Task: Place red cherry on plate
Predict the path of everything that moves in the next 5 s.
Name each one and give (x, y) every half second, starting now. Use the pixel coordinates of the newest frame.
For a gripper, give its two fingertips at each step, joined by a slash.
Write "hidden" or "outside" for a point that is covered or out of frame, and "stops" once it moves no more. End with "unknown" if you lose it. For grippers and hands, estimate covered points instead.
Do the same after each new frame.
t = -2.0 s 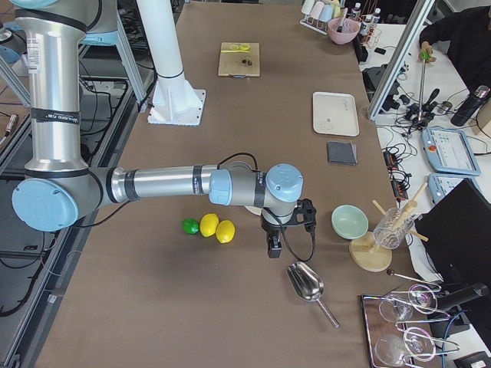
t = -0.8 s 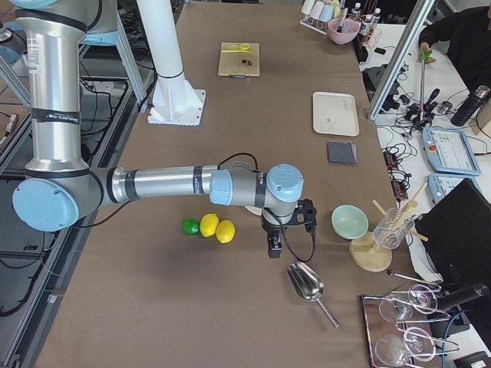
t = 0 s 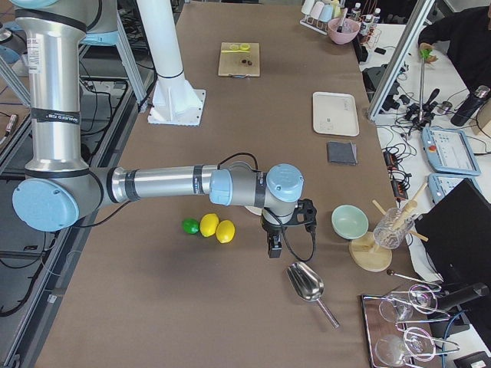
round white plate: (265, 195) (265, 195) (265, 195) (265, 195) (265, 195) (265, 195) (265, 194) (265, 193) (270, 175) (276, 157) (278, 135)
robot's right gripper: (268, 225)/(271, 252) (268, 224)/(271, 251) (274, 215)/(279, 242) (278, 196)/(283, 218) (275, 197)/(281, 217) (271, 200)/(278, 220) (270, 201)/(276, 219) (272, 210)/(273, 213) (272, 209)/(273, 210) (277, 186)/(277, 187) (290, 149)/(290, 149)

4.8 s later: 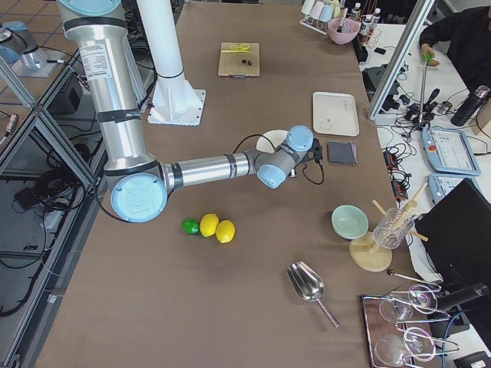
round white plate: (278, 146) (278, 122) (273, 105) (269, 105) stops
robot's left gripper: outside outside outside outside outside outside (283, 4)/(281, 10) (266, 28)/(263, 35) (253, 44)/(249, 51) (249, 50)/(245, 56) (249, 52)/(245, 59)
robot's right gripper: (285, 168)/(286, 169) (287, 130)/(287, 131) (274, 117)/(274, 118) (270, 116)/(270, 116) (269, 117)/(269, 118) (276, 108)/(277, 123) (285, 110)/(286, 127) (288, 126)/(289, 144) (289, 132)/(290, 150) stops

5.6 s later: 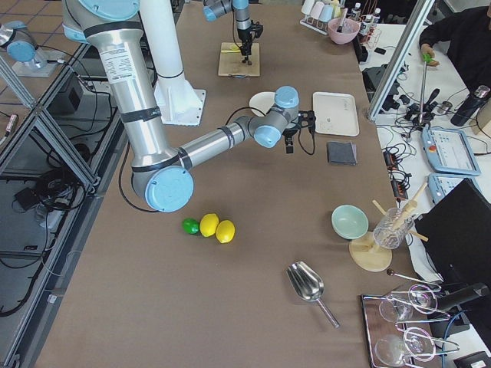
pair of dark red cherries: (247, 62) (247, 62) (247, 62) (252, 58) (258, 59) (267, 69) (265, 86) (261, 104) stops
robot's left gripper: (249, 54)/(246, 59) (249, 56)/(246, 60) (248, 58)/(248, 58) (250, 55)/(250, 55) (260, 50)/(260, 50) (270, 59)/(270, 59) (268, 88)/(268, 88) (263, 100)/(263, 100) (265, 98)/(264, 103) (277, 78)/(278, 86) (290, 51)/(288, 60)
robot's right gripper: (288, 133)/(289, 151) (288, 133)/(289, 151) (288, 132)/(289, 150) (287, 131)/(288, 149) (287, 131)/(288, 149) (286, 133)/(287, 151) (285, 134)/(286, 152) (285, 134)/(286, 152) (285, 131)/(286, 150) (284, 131)/(285, 149) (290, 146)/(293, 164)

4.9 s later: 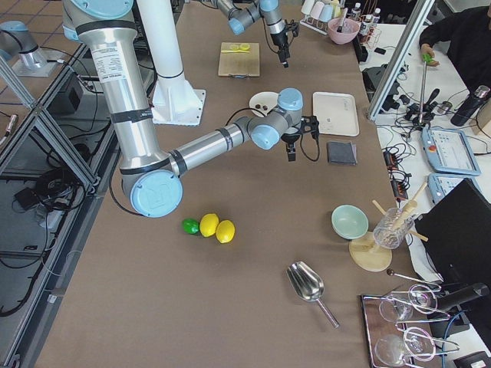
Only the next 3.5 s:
robot's left gripper: (288, 57)/(286, 66) (295, 34)/(296, 42) (296, 12)/(298, 19) outside outside stops
robot's right gripper: (288, 142)/(291, 160) (296, 169)/(302, 188) (290, 208)/(297, 231) (283, 222)/(288, 246) (281, 225)/(285, 251) stops

